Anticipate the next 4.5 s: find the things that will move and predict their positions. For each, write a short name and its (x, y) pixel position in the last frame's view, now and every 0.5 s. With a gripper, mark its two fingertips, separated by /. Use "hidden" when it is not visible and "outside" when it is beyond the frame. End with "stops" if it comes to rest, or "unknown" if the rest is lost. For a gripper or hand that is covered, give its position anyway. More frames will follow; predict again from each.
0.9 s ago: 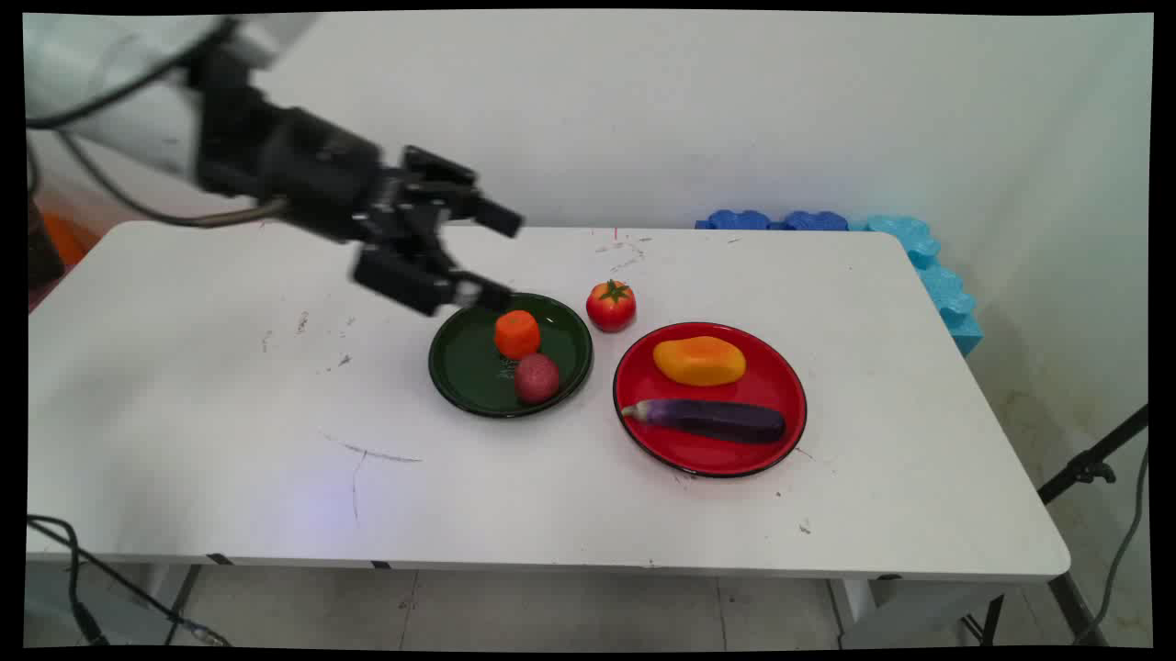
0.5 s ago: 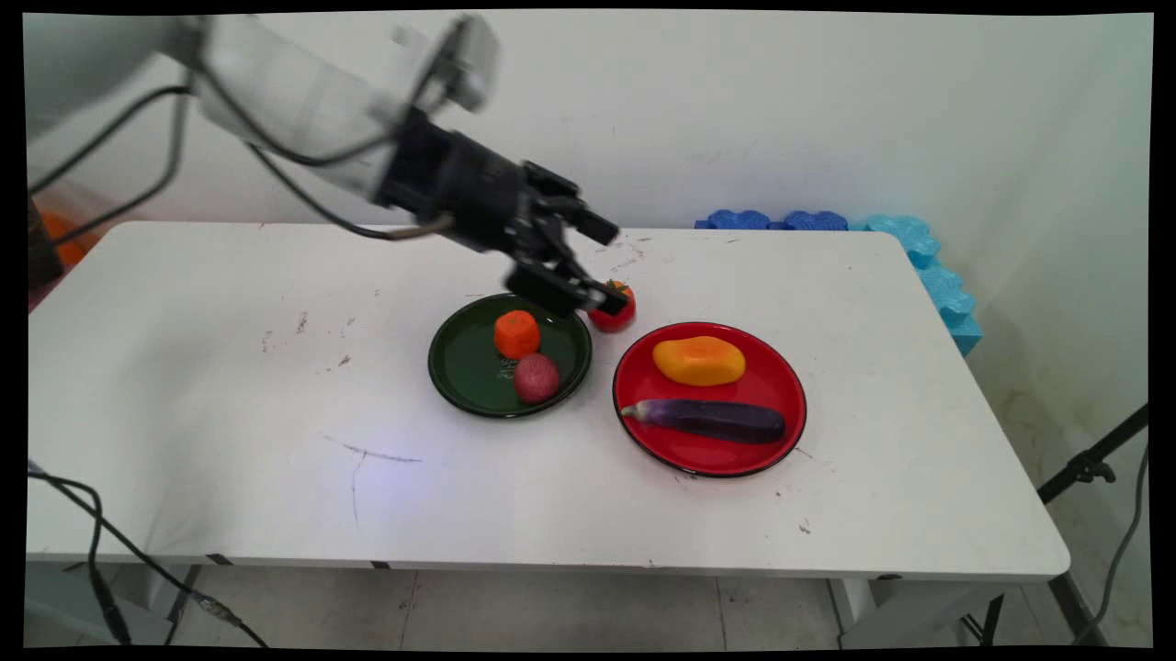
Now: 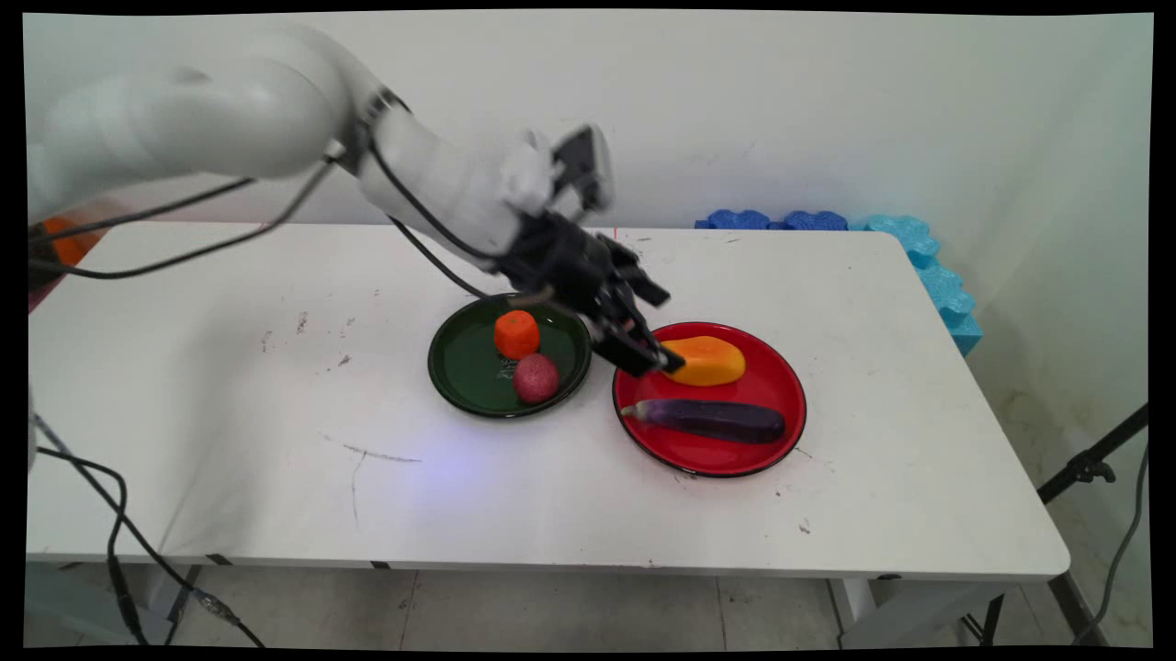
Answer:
purple eggplant: (707, 420) (707, 420) (707, 420) (707, 420) (717, 419) (715, 390) (659, 396) (589, 412) (571, 456) (556, 502)
robot gripper: (680, 365)/(665, 299) (697, 419)/(686, 354) (706, 445)/(695, 382) (711, 445)/(702, 399) (714, 431)/(707, 402) (712, 403)/(706, 375) (652, 409)/(650, 378) (578, 425)/(580, 390) (560, 470)/(563, 435) (545, 516)/(550, 482)

